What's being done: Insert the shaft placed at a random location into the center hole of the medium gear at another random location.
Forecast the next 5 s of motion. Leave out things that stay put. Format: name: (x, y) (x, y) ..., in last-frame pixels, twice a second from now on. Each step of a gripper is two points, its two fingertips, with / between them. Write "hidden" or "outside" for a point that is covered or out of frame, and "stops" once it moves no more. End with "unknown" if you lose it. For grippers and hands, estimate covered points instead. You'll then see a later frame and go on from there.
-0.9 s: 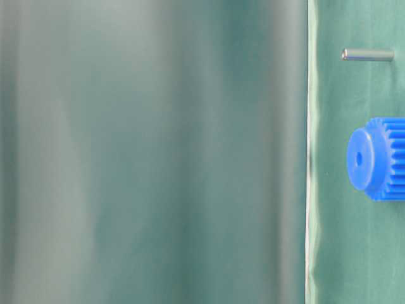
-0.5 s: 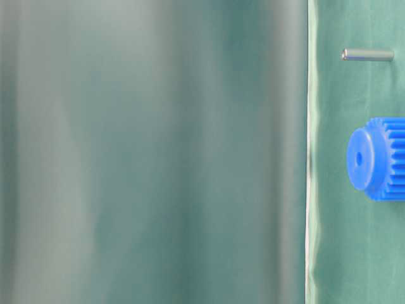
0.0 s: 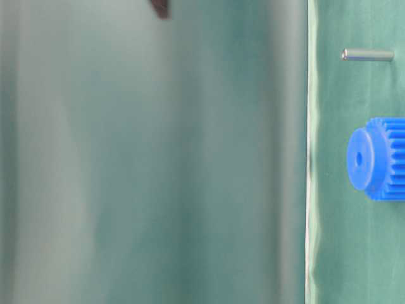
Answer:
metal shaft: (368, 55) (368, 55) (368, 55) (367, 55) (365, 54) (336, 59) (309, 60) (306, 110) (303, 164) (312, 173) (337, 169)
black gripper: (165, 16)/(158, 8) (262, 44)/(249, 37) (346, 66)/(328, 60) (349, 64)/(333, 59) (347, 61)/(342, 60) (315, 66)/(312, 64) (291, 67)/(287, 65) (287, 118)/(284, 115) (283, 172)/(280, 168) (292, 182)/(289, 178) (317, 180)/(314, 175)

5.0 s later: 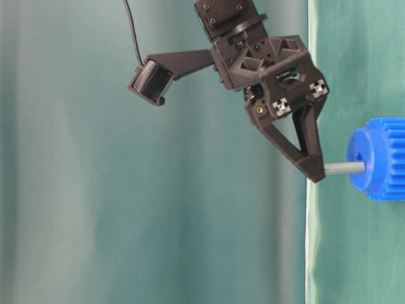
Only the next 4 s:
metal shaft: (337, 168) (321, 165) (322, 164) (331, 165) (340, 164) (347, 161) (354, 159) (368, 159) hidden
black gripper: (318, 180)/(315, 175) (300, 176)/(297, 172) (303, 174)/(299, 170) (312, 176)/(309, 172) (321, 175)/(317, 171) (328, 172)/(324, 168) (335, 169)/(331, 165) (350, 167)/(346, 164) (358, 175)/(338, 162)

